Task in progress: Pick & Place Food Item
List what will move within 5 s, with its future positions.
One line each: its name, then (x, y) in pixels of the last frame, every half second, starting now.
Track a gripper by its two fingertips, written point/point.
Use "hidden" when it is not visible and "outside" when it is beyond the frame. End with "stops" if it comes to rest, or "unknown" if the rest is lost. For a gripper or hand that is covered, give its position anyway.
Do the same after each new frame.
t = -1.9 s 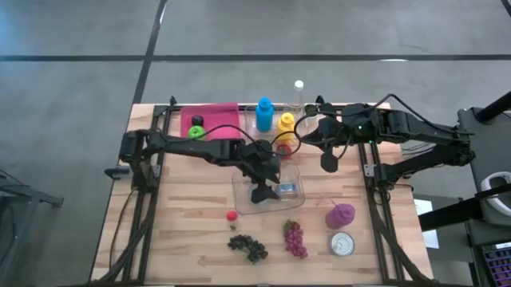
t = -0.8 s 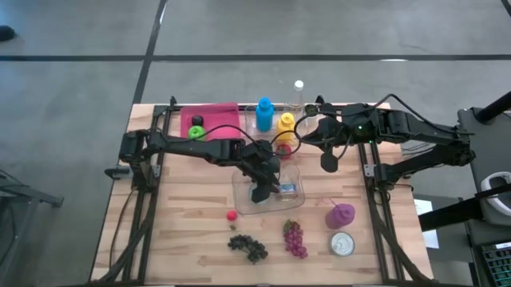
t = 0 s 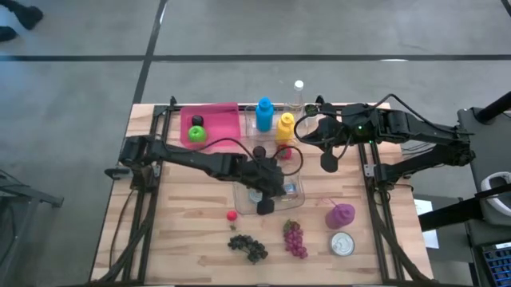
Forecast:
tin can with blue label: (287, 189) (287, 188) (287, 188) (287, 188) (284, 188) (281, 185) (279, 182) stops
robot's left gripper: (285, 193)/(285, 193) (284, 193)/(284, 193) (283, 183)/(283, 183) (286, 192)/(286, 192) (287, 195)/(287, 195) (287, 186)/(287, 186) (282, 176)/(282, 176) (275, 177)/(275, 177) (270, 176)/(270, 176) (277, 180)/(277, 180) (272, 173)/(272, 173)

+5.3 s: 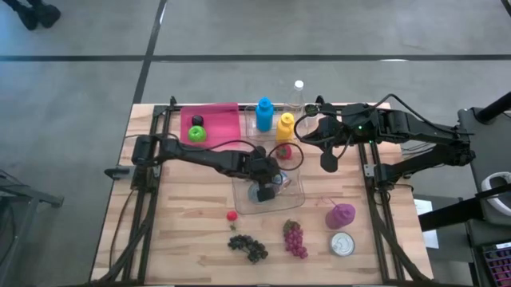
robot's left gripper: (273, 178)/(273, 178) (279, 182)/(279, 182) (285, 184)/(285, 184) (278, 184)/(278, 184) (274, 183)/(274, 183) (287, 182)/(287, 182) (287, 189)/(287, 189) (281, 193)/(281, 193) (276, 190)/(276, 190) (284, 179)/(284, 179) (280, 178)/(280, 178)

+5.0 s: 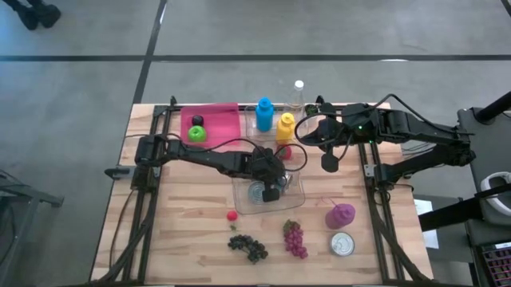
robot's left gripper: (280, 178)/(280, 178) (271, 180)/(271, 180) (272, 174)/(272, 174) (270, 169)/(270, 169) (265, 167)/(265, 167) stops
robot's right gripper: (301, 141)/(301, 140) (301, 141)/(301, 140) (301, 141)/(301, 140) (305, 145)/(305, 145) (330, 180)/(330, 179) (346, 200)/(346, 199) (348, 202)/(346, 197) (356, 213)/(351, 202) (357, 214)/(352, 205) (354, 212)/(349, 204) (354, 211)/(349, 204)

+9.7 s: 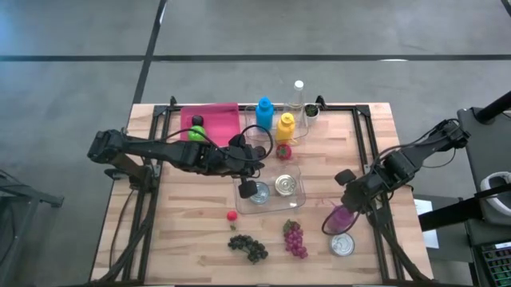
purple bottle: (341, 218) (337, 217) (334, 214) (333, 211) (332, 206) (326, 198) (313, 177) (299, 155) (287, 140) (274, 124) (268, 121)
robot's left gripper: (264, 165)/(264, 166) (263, 166)/(263, 166) (263, 166)/(263, 166) (263, 166)/(263, 166) (264, 163)/(266, 169) (264, 157)/(267, 173) (266, 155)/(269, 172) (262, 149)/(265, 165) (250, 140)/(253, 157) stops
robot's right gripper: (350, 212)/(348, 209) (349, 211)/(346, 208) (349, 208)/(346, 205) (349, 202)/(347, 199) (350, 196)/(348, 193) (347, 191)/(345, 187) (338, 173)/(337, 169) (316, 148)/(316, 144) (291, 120)/(291, 117) (280, 108)/(281, 105) (276, 111)/(276, 108)

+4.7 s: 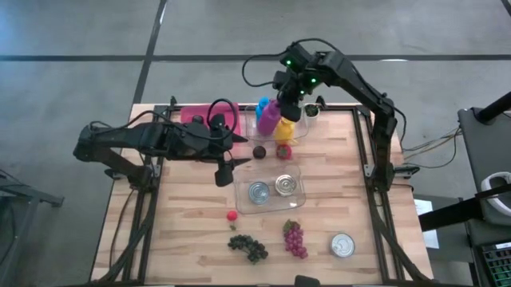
purple bottle: (269, 118) (268, 122) (267, 126) stops
robot's left gripper: (247, 140)/(250, 159) (247, 141)/(250, 158) (247, 141)/(250, 158) (247, 141)/(250, 159) (248, 141)/(250, 158) (248, 142)/(250, 158) (244, 144)/(247, 160) (240, 147)/(243, 162) (234, 161)/(236, 176) (227, 181)/(230, 194) (225, 195)/(227, 209)
robot's right gripper: (278, 107)/(279, 104) (274, 112)/(275, 109) (271, 116)/(271, 114) (271, 117)/(272, 112) (271, 119)/(272, 110) (281, 111)/(283, 100) (306, 127)/(305, 113) (316, 159)/(313, 142) (316, 169)/(312, 153) (320, 171)/(316, 155) (320, 173)/(317, 158)

